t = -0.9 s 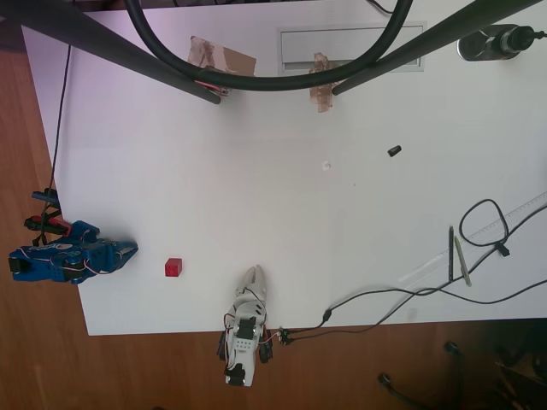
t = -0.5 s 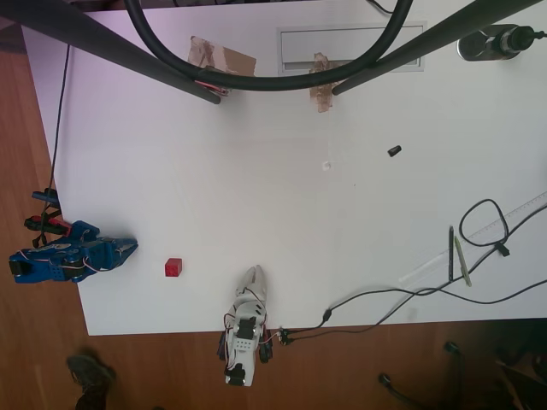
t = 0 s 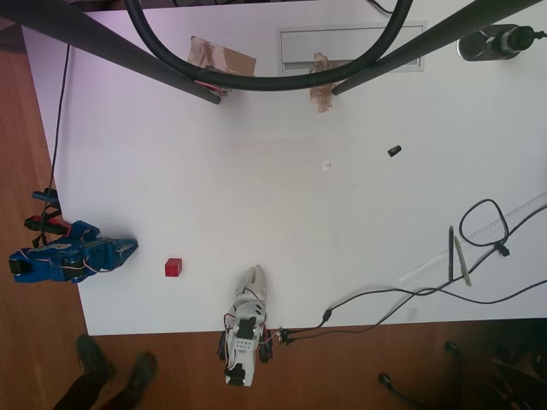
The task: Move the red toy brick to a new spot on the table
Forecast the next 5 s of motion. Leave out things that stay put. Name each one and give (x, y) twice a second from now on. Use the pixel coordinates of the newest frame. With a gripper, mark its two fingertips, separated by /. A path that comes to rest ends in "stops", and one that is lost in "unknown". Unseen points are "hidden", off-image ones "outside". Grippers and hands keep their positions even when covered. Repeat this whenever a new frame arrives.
red toy brick: (174, 267) (174, 267) (174, 267) (174, 267) (174, 267) (174, 267) (174, 268) (179, 263) (196, 248) (214, 232) (221, 222)
gripper: (140, 243)/(140, 243) (140, 242)/(140, 242) (140, 241)/(140, 241) (140, 242)/(140, 242) (146, 246)/(146, 244) (172, 271)/(173, 252) (178, 280)/(182, 259) (183, 270)/(185, 260) (202, 252)/(205, 242) (222, 233)/(226, 225) (226, 225)/(233, 214)

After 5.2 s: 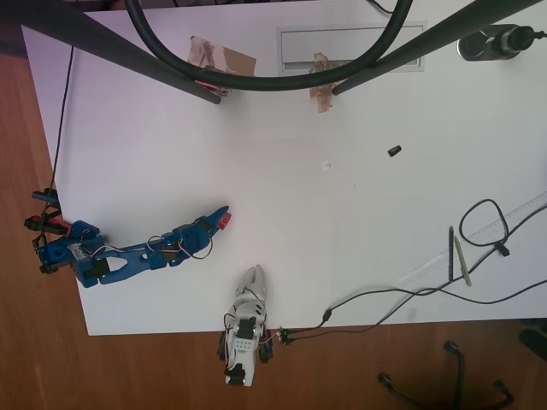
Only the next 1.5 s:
gripper: (225, 225)/(236, 211) (198, 264)/(204, 256) (144, 253)/(144, 253) (140, 245)/(140, 244)

